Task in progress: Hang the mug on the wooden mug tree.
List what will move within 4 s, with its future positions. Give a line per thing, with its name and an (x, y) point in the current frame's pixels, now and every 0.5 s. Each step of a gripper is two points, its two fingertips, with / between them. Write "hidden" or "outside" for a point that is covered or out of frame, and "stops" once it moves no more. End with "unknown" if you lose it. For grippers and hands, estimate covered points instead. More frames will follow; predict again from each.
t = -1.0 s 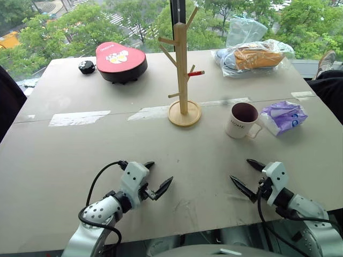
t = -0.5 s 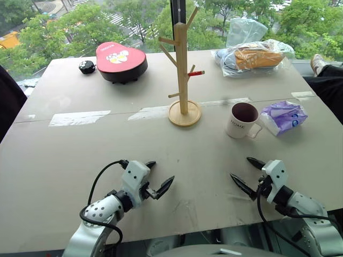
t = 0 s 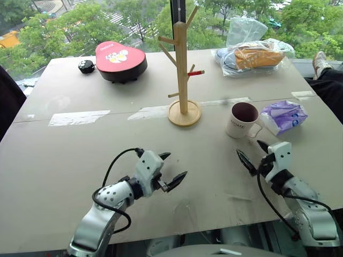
pale pink HOME mug: (242, 121) (242, 121) (238, 121) (232, 125) (217, 102) (200, 83) (193, 84) (194, 90) (193, 85)
left gripper: (171, 153)/(188, 171) (187, 141)/(203, 163) (187, 139)/(203, 162) (186, 136)/(203, 159) (166, 98)/(191, 115) (155, 94)/(182, 106) (154, 97)/(182, 108) (158, 99)/(184, 111) (160, 99)/(186, 111)
right gripper: (236, 149)/(257, 140) (247, 132)/(269, 127) (246, 128)/(254, 125) (243, 124)/(247, 117) (226, 88)/(228, 82) (205, 62)/(206, 57) (194, 62)/(195, 51) (196, 68)/(197, 36) (198, 66)/(205, 42)

